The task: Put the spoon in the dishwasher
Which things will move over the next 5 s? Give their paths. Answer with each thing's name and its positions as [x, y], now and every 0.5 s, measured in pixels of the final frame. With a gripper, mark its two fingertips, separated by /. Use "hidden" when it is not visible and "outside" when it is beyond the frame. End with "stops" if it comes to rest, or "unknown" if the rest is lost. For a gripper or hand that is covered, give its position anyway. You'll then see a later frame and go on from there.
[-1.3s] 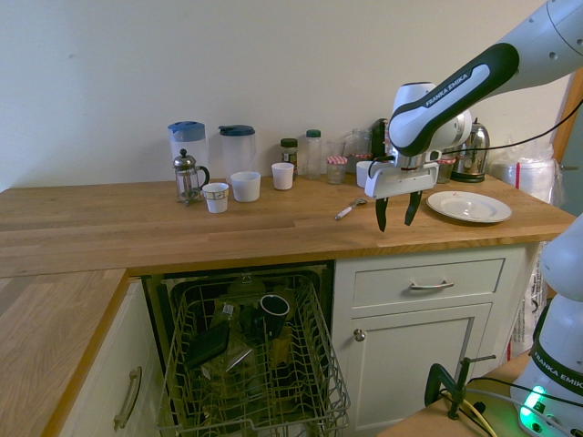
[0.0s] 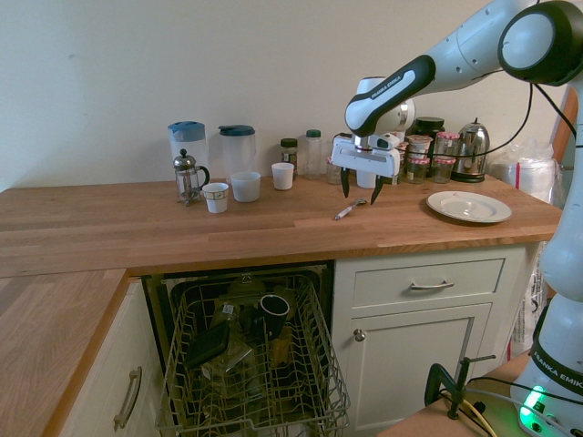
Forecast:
white-handled spoon: [351, 208] [351, 208] [351, 208] [351, 208] [353, 210] [355, 205] [341, 199] [313, 222] [303, 261] [302, 302] [302, 350]
robot gripper: [346, 198]/[372, 204] [347, 202]/[370, 208] [347, 206]/[368, 211] [349, 207]/[363, 211] [353, 208]/[359, 210] [356, 203]/[359, 205] [342, 196]/[345, 196] [312, 218]/[317, 218] [301, 256]/[306, 256] [298, 296]/[304, 296] [298, 343]/[304, 342]

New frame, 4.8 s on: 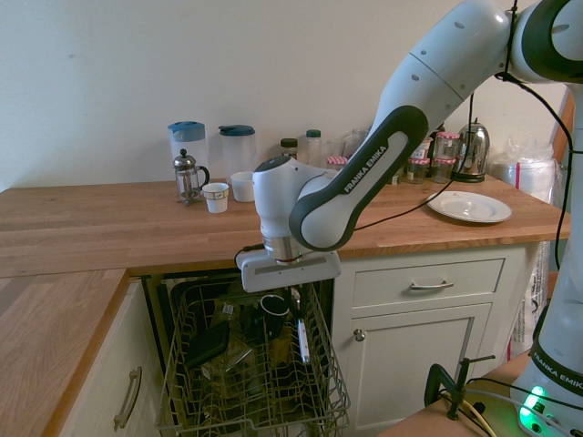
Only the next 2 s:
white-handled spoon: [301, 327] [303, 369] [301, 376] [291, 390] [282, 407]
robot gripper: [297, 320]/[302, 320] [300, 363]/[305, 362] [298, 371]/[304, 370] [292, 370]/[303, 369] [287, 369]/[306, 367]

